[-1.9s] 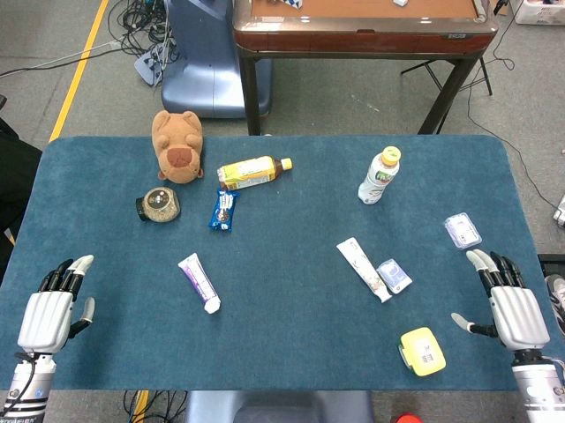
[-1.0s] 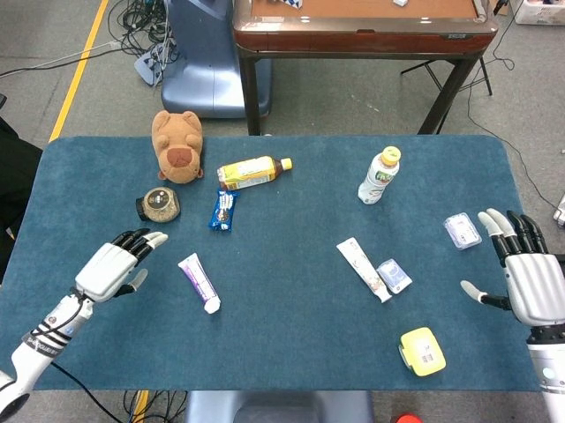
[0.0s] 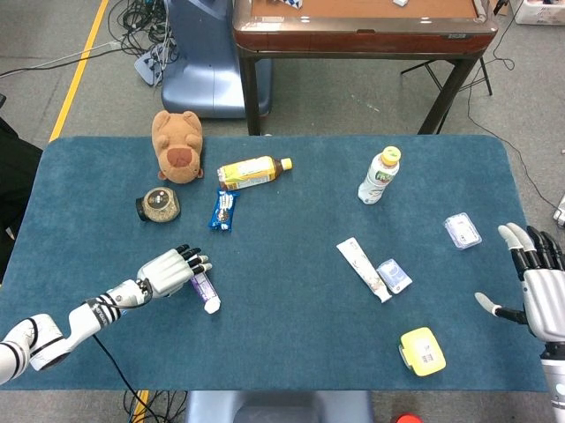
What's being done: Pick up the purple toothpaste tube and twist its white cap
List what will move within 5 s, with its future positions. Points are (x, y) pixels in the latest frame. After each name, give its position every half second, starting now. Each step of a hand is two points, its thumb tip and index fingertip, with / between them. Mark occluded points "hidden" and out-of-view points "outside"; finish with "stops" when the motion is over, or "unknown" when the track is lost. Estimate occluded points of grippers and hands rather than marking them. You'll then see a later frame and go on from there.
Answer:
purple toothpaste tube: (200, 283) (200, 283) (185, 296) (183, 295) (183, 295) (183, 295) (183, 295) (183, 295) (181, 293) (185, 282) (198, 273)
left robot hand: (189, 280)/(211, 266) (187, 284)/(209, 271) (164, 301)/(185, 283) (148, 303)/(166, 278) (165, 303)/(182, 278) (172, 304)/(187, 280) (173, 306)/(186, 283) (175, 304)/(186, 287) (172, 300)/(180, 286) (176, 288)/(183, 275) (190, 279)/(196, 266)
right robot hand: (476, 293)/(500, 226) (477, 295)/(501, 228) (478, 298)/(504, 231) (479, 299)/(506, 232) (485, 303)/(513, 236) (489, 305)/(518, 239) (491, 306)/(520, 240) (492, 307)/(522, 241) (486, 308)/(514, 241) (435, 305)/(442, 242) (364, 306)/(348, 251)

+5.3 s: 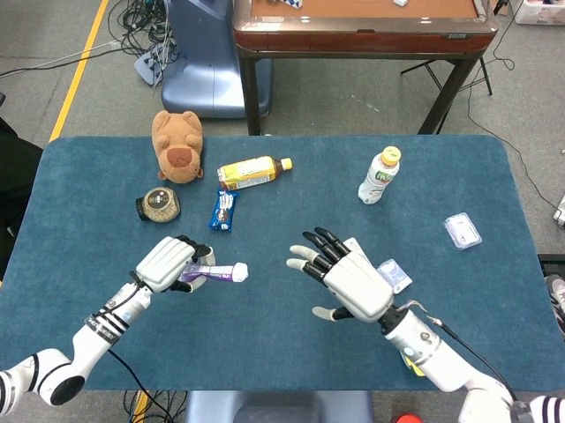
purple toothpaste tube: (213, 272) (224, 270) (227, 270) (225, 268) (222, 267) (222, 265) (225, 262) (233, 260) (233, 259) (229, 260) (224, 261)
left robot hand: (205, 278)/(211, 265) (217, 275)/(222, 263) (219, 275)/(224, 262) (216, 273)/(221, 261) (213, 272)/(217, 259) (213, 271)/(216, 258) (213, 268)/(218, 255) (221, 266)/(225, 253) (225, 265)/(228, 252) (223, 266)/(225, 253) (222, 266)/(222, 254)
right robot hand: (313, 309)/(287, 262) (278, 303)/(252, 262) (272, 299)/(247, 262) (279, 298)/(257, 260) (281, 298)/(263, 259) (275, 299)/(261, 259) (267, 295)/(258, 231) (249, 280)/(248, 212) (231, 273)/(232, 207) (225, 268)/(225, 207) (230, 255)/(221, 206)

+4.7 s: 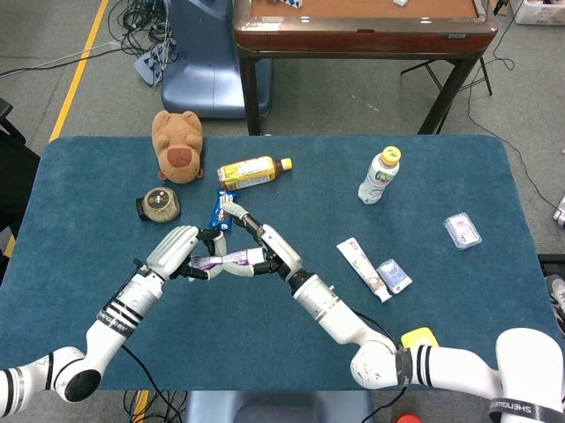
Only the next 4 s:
purple toothpaste tube: (227, 261) (222, 262) (217, 263) (218, 268) (215, 264) (208, 266) stops
left robot hand: (222, 266)/(222, 254) (222, 265)/(222, 255) (222, 265)/(219, 256) (224, 269)/(221, 258) (221, 266)/(218, 256) (215, 270)/(214, 261) (213, 268)/(212, 259) (209, 272)/(212, 259) (195, 267)/(210, 238)
right robot hand: (223, 266)/(222, 206) (235, 247)/(221, 206) (234, 245)/(217, 201) (230, 246)/(214, 197) (237, 259)/(218, 209) (280, 251)/(263, 189) (316, 248)/(304, 184) (335, 249)/(328, 185) (345, 253)/(346, 186)

